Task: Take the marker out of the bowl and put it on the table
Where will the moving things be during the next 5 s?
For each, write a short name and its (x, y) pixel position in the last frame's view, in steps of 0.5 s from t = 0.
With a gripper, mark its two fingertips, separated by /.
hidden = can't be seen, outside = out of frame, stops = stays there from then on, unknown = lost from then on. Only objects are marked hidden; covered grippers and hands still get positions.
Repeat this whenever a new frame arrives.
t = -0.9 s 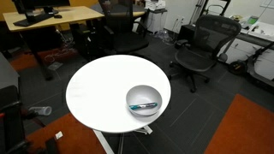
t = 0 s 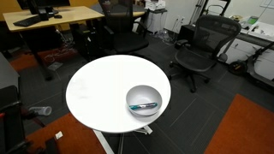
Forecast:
gripper: (46, 20)/(36, 14) (75, 16)/(66, 11) (104, 29)/(97, 22) (123, 49)/(119, 39) (135, 75)/(132, 62) (138, 94)/(136, 80) (141, 99)/(140, 85) (146, 101)/(144, 87) (149, 104)/(147, 90) (150, 109)/(148, 95) (148, 111)/(147, 99)

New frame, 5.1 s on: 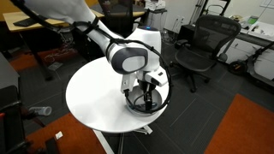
teal marker: (143, 106) (143, 105) (144, 101) (148, 88) (135, 76) (113, 73) (94, 73) (87, 81) (87, 89) (88, 94) (92, 96)
gripper: (148, 111)/(147, 100) (147, 108)/(147, 105) (149, 105)/(149, 103) (154, 91)/(153, 88) (141, 75)/(141, 72) (118, 72)/(118, 69) (97, 73)/(98, 70) (90, 83)/(92, 81) (91, 91)/(93, 88) (92, 98)/(94, 95) (93, 99)/(97, 94)

